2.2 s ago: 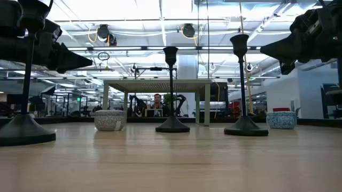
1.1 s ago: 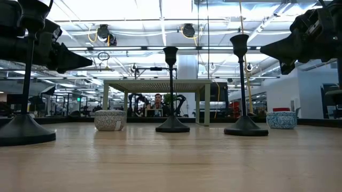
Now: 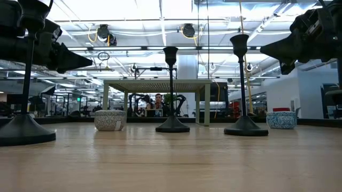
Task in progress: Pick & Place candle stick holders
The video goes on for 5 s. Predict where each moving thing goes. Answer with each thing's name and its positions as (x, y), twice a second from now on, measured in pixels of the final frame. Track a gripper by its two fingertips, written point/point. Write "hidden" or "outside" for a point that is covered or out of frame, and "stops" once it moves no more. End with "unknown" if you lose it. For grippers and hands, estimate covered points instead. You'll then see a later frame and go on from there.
black candlestick holder: (244, 87) (244, 87) (244, 87) (244, 87) (244, 87) (244, 87) (244, 87) (244, 87) (243, 87) (243, 87) (231, 69)
robot's left gripper: (92, 64)/(92, 63) (92, 64)/(92, 63) (92, 64)/(92, 63) (92, 64)/(92, 63) (92, 64)/(92, 63) (92, 64)/(92, 63) (92, 60)/(92, 60) (92, 39)/(92, 37) (91, 34)/(91, 33) (92, 38)/(92, 36) (93, 42)/(92, 41)
robot's right gripper: (262, 61)/(262, 61) (262, 61)/(262, 61) (262, 61)/(262, 61) (262, 61)/(262, 61) (262, 60)/(262, 60) (261, 53)/(260, 53) (268, 40)/(258, 48) (273, 68)/(260, 76) (251, 81)/(240, 86) (231, 81)/(224, 85) (221, 61)/(220, 61)

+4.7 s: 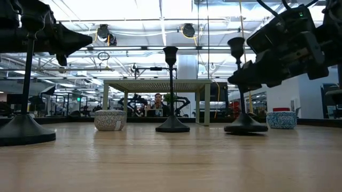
black candlestick holder: (243, 87) (224, 57) (200, 34) (189, 57) (189, 61) (190, 65) stops
robot's left gripper: (93, 41)/(92, 40) (93, 42)/(92, 41) (92, 40)/(92, 38) (92, 38)/(92, 37) (92, 39)/(92, 37) (92, 38)/(92, 37) (90, 32)/(89, 30) (91, 15)/(88, 10) (124, 11)/(118, 2) (159, 56)/(159, 51) (177, 77)/(176, 74)
robot's right gripper: (231, 81)/(230, 82) (215, 48)/(215, 49) (196, 31)/(196, 31) (186, 54)/(186, 54) (188, 64)/(189, 64) (187, 63)/(190, 64) (193, 63)/(197, 65) (208, 54)/(211, 58) (218, 54)/(217, 60) (229, 85)/(226, 90) (221, 69)/(218, 76)

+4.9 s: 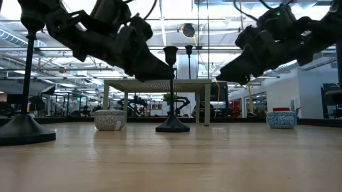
black candlestick holder: (172, 91) (178, 67) (177, 36) (165, 37) (159, 54) (159, 62) (160, 64) stops
robot's left gripper: (174, 77)/(173, 73) (179, 69)/(179, 69) (178, 9)/(178, 8) (163, 33)/(164, 33) (161, 59)/(161, 59) (160, 63)/(162, 62) (157, 66)/(162, 64) (138, 59)/(142, 58) (93, 68)/(89, 64) (52, 96)/(40, 89) (39, 93)/(16, 83)

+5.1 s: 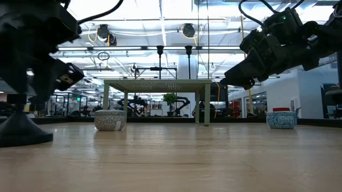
black candlestick holder: (23, 75) (20, 74) (20, 74) (33, 74) (120, 87) (252, 109) (309, 115) (326, 116) (330, 117) (334, 118) (335, 118)
robot's left gripper: (44, 98)/(23, 91) (44, 88)/(22, 79) (37, 89)/(12, 80) (55, 71)/(31, 65) (84, 32)/(82, 32) (138, 8)/(138, 8) (147, 29)/(147, 28) (149, 43)/(149, 41) stops
robot's right gripper: (225, 75)/(222, 82) (225, 75)/(222, 82) (225, 75)/(222, 81) (225, 74)/(222, 81) (224, 73)/(221, 80) (224, 72)/(221, 79) (227, 90)/(226, 94) (240, 92)/(236, 94) (286, 90)/(270, 92) (320, 93)/(297, 96) (299, 94)/(280, 97)

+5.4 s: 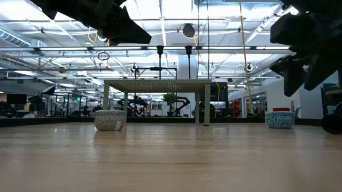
black candlestick holder: (335, 118) (333, 119) (317, 107) (279, 77) (242, 47) (226, 34) (225, 34) (224, 32) (222, 33) (216, 38) (200, 33)
robot's left gripper: (150, 41)/(150, 39) (150, 41)/(150, 39) (150, 41)/(150, 39) (150, 40)/(150, 39) (153, 33)/(154, 30) (183, 36)/(185, 32) (223, 34)/(225, 29) (227, 30)/(228, 28) (226, 34)/(227, 34) (222, 43)/(223, 43) (206, 41)/(206, 41)
robot's right gripper: (305, 86)/(289, 92) outside/(327, 109) outside/(341, 120) (324, 123)/(323, 122) (221, 40)/(221, 40) (207, 27)/(206, 27) (207, 28)/(207, 28) (206, 24)/(206, 24) (206, 23)/(206, 25) (207, 36)/(208, 40) (210, 48)/(212, 51)

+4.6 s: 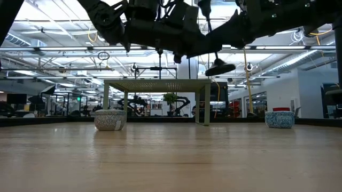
black candlestick holder: (213, 38) (197, 32) (173, 28) (151, 42) (139, 58) (136, 63) stops
robot's left gripper: (219, 46)/(220, 46) (202, 40)/(202, 40) (175, 25)/(176, 24) (154, 52)/(154, 52) (138, 69)/(139, 69) (138, 72)/(139, 72) (137, 73)/(139, 73) (134, 72)/(139, 72) (131, 69)/(136, 67) (117, 72)/(114, 63) (116, 88)/(110, 83)
robot's right gripper: (208, 39)/(208, 42) (210, 50)/(212, 52) (214, 58)/(216, 60) (215, 60)/(217, 62) (215, 60)/(217, 62) (215, 60)/(217, 62) (216, 59)/(215, 60) (217, 54)/(213, 55) (218, 51)/(213, 54) stops

